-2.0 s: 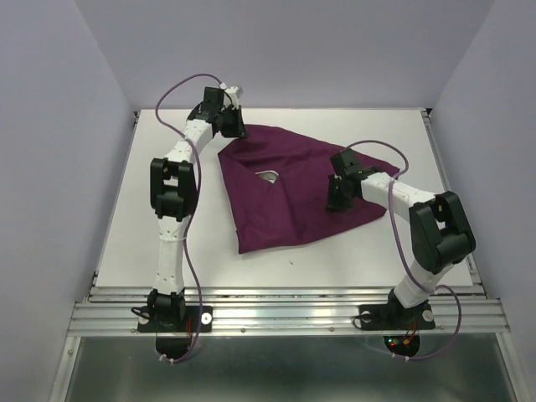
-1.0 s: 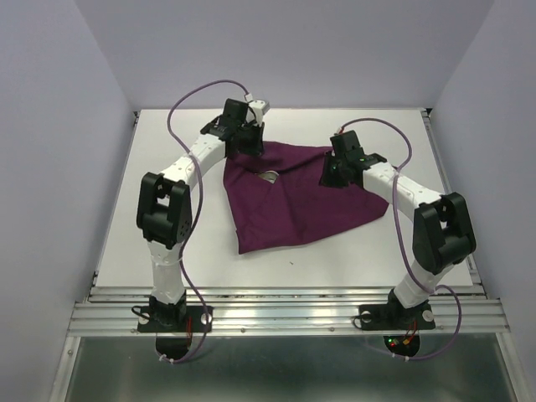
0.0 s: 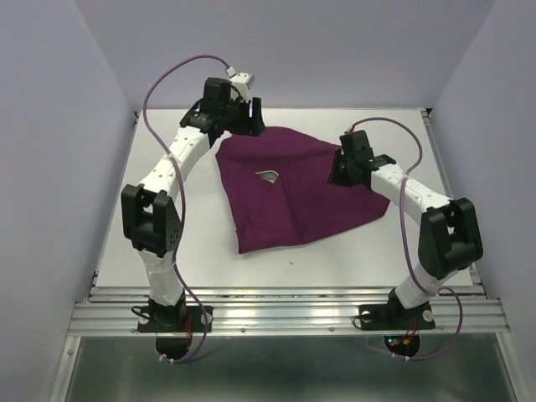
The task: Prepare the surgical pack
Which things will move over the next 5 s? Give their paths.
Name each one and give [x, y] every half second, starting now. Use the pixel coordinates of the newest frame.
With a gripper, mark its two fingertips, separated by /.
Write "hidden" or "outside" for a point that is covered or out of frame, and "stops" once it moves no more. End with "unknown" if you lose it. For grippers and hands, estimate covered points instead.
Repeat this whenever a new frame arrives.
purple drape cloth: [295, 187] [295, 185] [295, 185] [295, 185] [296, 186] [302, 192] [305, 198] [308, 203] stops
left gripper: [264, 131]/[254, 136] [239, 125]/[229, 129] [239, 130]/[229, 134] [240, 134]/[229, 138] [245, 135]/[241, 138] [269, 148]/[266, 151] [278, 170]/[275, 173] [274, 197]/[271, 200] stops
right gripper: [328, 181]/[335, 185] [327, 182]/[335, 187] [323, 179]/[331, 184] [318, 176]/[327, 181] [318, 176]/[327, 181] [319, 174]/[329, 179] [314, 170]/[326, 176] [304, 167]/[320, 174] [296, 168]/[309, 177] [295, 169]/[303, 175] [283, 142]/[299, 148]

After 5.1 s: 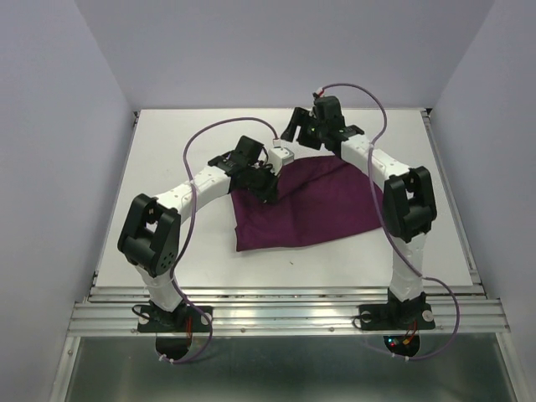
left gripper: [276, 200]/[272, 203] [276, 201]/[272, 203] [276, 201]/[272, 203] [274, 199]/[264, 203] [273, 193]/[261, 197] [272, 187]/[258, 191] [287, 206]/[272, 208] [300, 226]/[289, 236] [303, 228]/[294, 236] [305, 215]/[301, 217] [302, 145]/[297, 147]
right gripper: [281, 137]/[299, 144] [281, 149]/[295, 160] [288, 165]/[300, 171] [286, 186]/[303, 189] [302, 200]/[317, 202] [317, 214]/[331, 216] [338, 208]/[355, 213] [350, 196]/[366, 207] [349, 191]/[365, 203] [351, 190]/[367, 200] [328, 200]/[338, 204]

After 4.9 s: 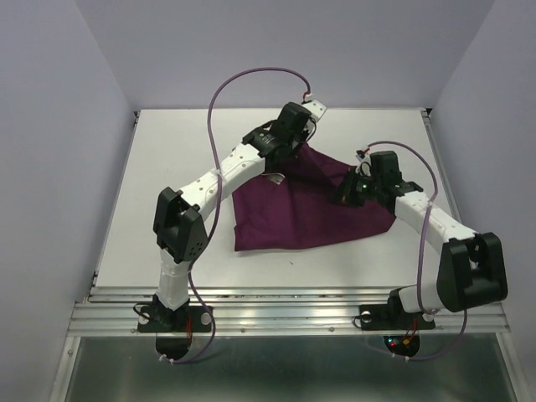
purple drape cloth: [306, 200] [306, 195] [306, 190] [306, 188] [305, 188] [304, 188] [303, 188] [303, 188] [303, 188] [303, 188] [301, 181]
left gripper: [302, 147]/[298, 149] [294, 135]/[290, 138] [285, 123]/[281, 127] [283, 124]/[279, 128] [286, 144]/[282, 147] [296, 176]/[291, 179] [295, 196]/[289, 198] [273, 170]/[257, 169] [230, 147]/[217, 151] [233, 164]/[227, 167] [246, 190]/[243, 194]
right gripper: [331, 200]/[341, 204] [326, 187]/[335, 192] [323, 173]/[331, 177] [318, 166]/[325, 171] [315, 158]/[322, 164] [319, 155]/[327, 160] [327, 174]/[336, 179] [336, 192]/[348, 198] [348, 208]/[356, 213] [352, 225]/[359, 229] [351, 184]/[357, 189]

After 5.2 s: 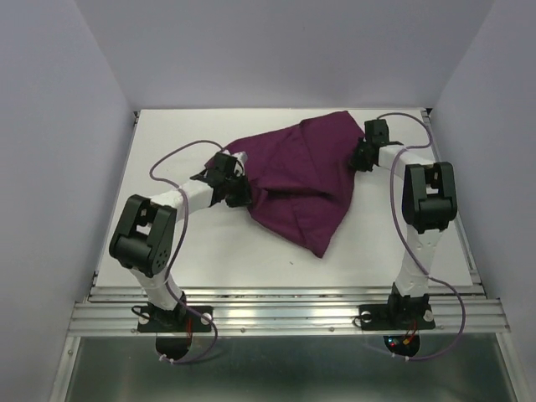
purple drape cloth: [300, 178] [298, 178] [297, 179] [297, 179] [298, 179] [299, 179] [301, 178] [305, 176] [306, 176] [309, 177] [314, 178]
left gripper: [252, 201]/[250, 205] [224, 189]/[213, 196] [210, 179]/[197, 190] [213, 180]/[199, 193] [214, 181]/[202, 192] [214, 180]/[208, 187] [228, 168]/[225, 172] [244, 155]/[240, 158] [248, 154]/[245, 157] [264, 158]/[260, 161] [290, 171]/[286, 174]
right gripper: [350, 164]/[356, 169] [349, 159]/[359, 165] [348, 159]/[361, 166] [348, 161]/[361, 168] [343, 165]/[356, 172] [334, 170]/[349, 177] [305, 179]/[323, 184] [287, 183]/[305, 186] [281, 191]/[293, 193] [291, 207]/[300, 210] [310, 209]/[319, 215]

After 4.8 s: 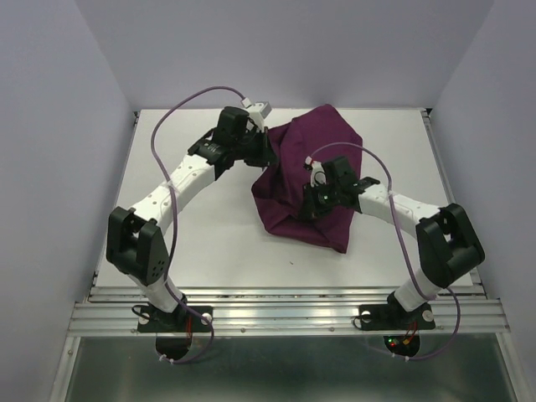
left gripper: [276, 161]/[273, 164] [306, 183]/[301, 185] [341, 197]/[332, 207] [302, 207]/[294, 214] [279, 215]/[271, 221] [288, 221]/[280, 228] [285, 221]/[277, 226] [282, 221]/[275, 227] [285, 225]/[278, 231] [285, 209]/[276, 213] [286, 197]/[277, 200]
right gripper: [300, 216]/[308, 219] [322, 200]/[331, 210] [347, 196]/[354, 207] [339, 191]/[351, 203] [329, 186]/[346, 199] [324, 182]/[338, 193] [326, 182]/[334, 189] [327, 172]/[333, 177] [331, 165]/[337, 170] [335, 159]/[345, 167] [337, 161]/[351, 171]

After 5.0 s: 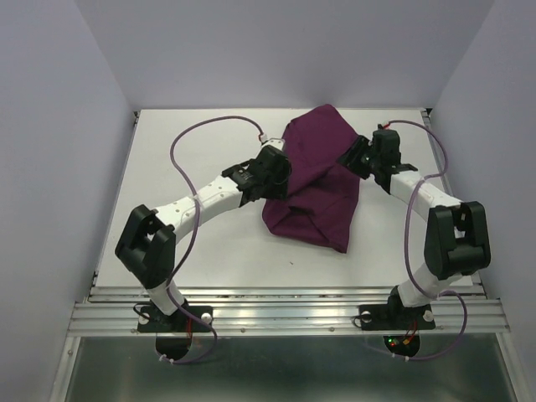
right gripper: [337, 161]/[351, 171] [295, 190]/[311, 195] [292, 196]/[307, 199] [290, 202]/[305, 205] [287, 207]/[303, 210] [291, 209]/[307, 212] [294, 210]/[310, 214] [296, 200]/[312, 206] [339, 192]/[353, 205] [338, 184]/[350, 196] [333, 177]/[343, 186]

